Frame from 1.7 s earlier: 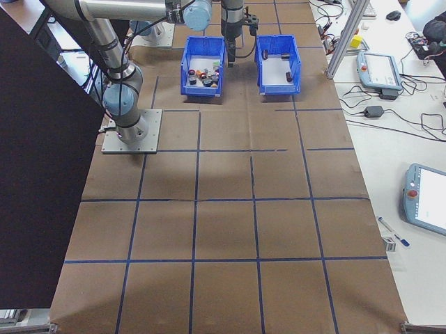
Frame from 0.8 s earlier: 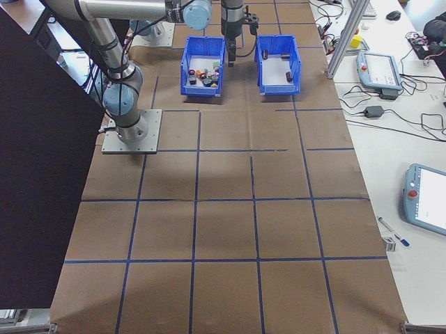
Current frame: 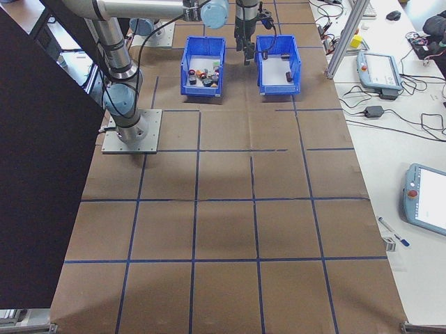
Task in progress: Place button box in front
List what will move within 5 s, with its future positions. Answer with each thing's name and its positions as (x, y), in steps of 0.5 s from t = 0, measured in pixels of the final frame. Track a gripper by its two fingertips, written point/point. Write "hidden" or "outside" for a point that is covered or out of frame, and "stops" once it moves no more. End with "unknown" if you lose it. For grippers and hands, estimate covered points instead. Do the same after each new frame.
blue bin with colored buttons: (203, 66) (203, 66) (203, 66) (203, 66) (203, 66) (203, 66) (203, 66) (216, 56) (231, 43) (246, 37) (260, 44)
blue bin with dark cylinders: (278, 65) (278, 65) (278, 65) (278, 65) (278, 65) (278, 65) (280, 64) (287, 74) (295, 86) (295, 97) (278, 105)
right gripper: (247, 65)/(240, 52) (258, 55)/(246, 46) (268, 45)/(251, 41) (275, 39)/(256, 38) (273, 48)/(256, 47) (270, 57)/(256, 56) (267, 56)/(260, 56) (272, 64)/(266, 64) (279, 74)/(273, 74) (278, 84)/(272, 84) (260, 92)/(254, 92)
left gripper: outside outside outside (174, 32)/(193, 33) (175, 43)/(193, 43) (176, 54)/(192, 53) (177, 57)/(192, 57) (190, 45)/(203, 44) (207, 29)/(215, 29) (222, 22)/(228, 22) (238, 32)/(243, 32)

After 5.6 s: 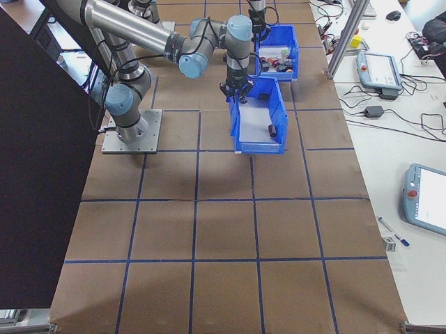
blue bin with dark cylinders: (258, 115) (248, 114) (236, 112) (226, 104) (219, 95) (216, 86) (216, 81) (217, 78) stops
right gripper: (239, 102)/(233, 102) (229, 99)/(223, 99) (217, 97)/(211, 97) (207, 90)/(202, 90) (200, 81)/(195, 80) (198, 72)/(194, 72) (199, 67)/(194, 67) (200, 65)/(195, 65) (203, 62)/(196, 62) (211, 56)/(197, 57) (220, 52)/(200, 52)
left gripper: (256, 43)/(261, 43) (258, 47)/(264, 47) (252, 45)/(269, 44) (241, 25)/(260, 27) (233, 10)/(252, 13) outside outside outside outside outside outside

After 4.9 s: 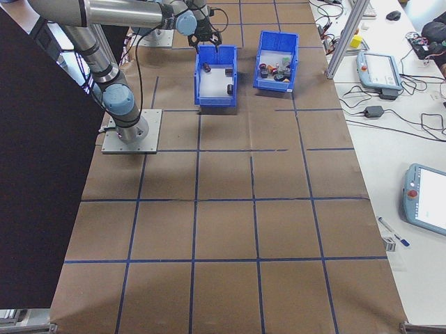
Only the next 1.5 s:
right gripper: (217, 51)/(197, 52) (228, 57)/(211, 53) (238, 62)/(225, 54) (244, 65)/(232, 55)

